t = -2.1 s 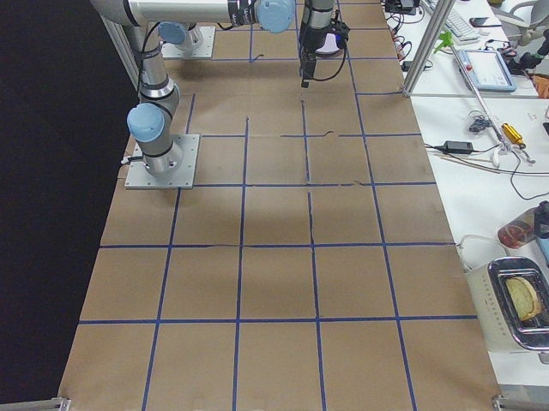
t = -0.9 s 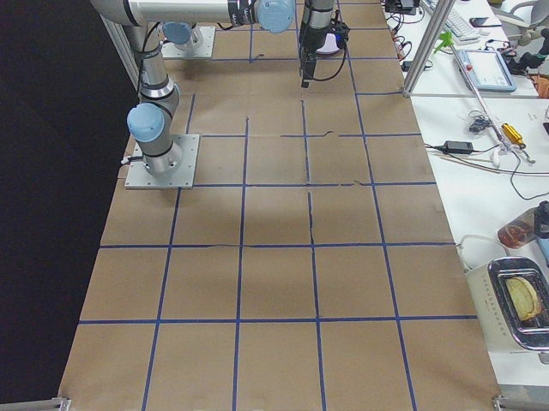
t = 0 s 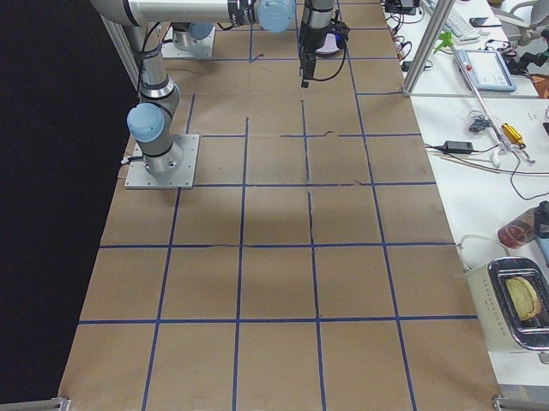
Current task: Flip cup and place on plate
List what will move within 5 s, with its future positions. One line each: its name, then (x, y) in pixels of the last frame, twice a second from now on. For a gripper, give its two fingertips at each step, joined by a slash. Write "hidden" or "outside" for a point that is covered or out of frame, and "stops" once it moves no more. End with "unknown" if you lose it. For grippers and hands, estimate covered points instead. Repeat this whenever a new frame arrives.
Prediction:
robot's left gripper: outside outside outside outside outside (253, 2)/outside (251, 7)/outside (252, 8)/outside (252, 6)/outside (253, 3)/(253, 2) outside

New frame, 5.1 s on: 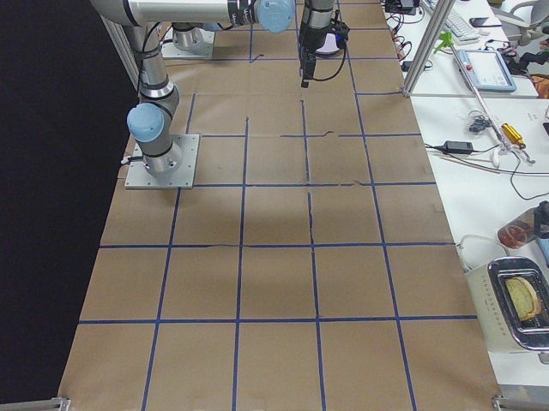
robot's left gripper: outside outside outside outside (322, 5)/(322, 6) (315, 26)/(315, 26) (312, 29)/(311, 29) (313, 16)/(310, 24) outside/(301, 4) outside outside

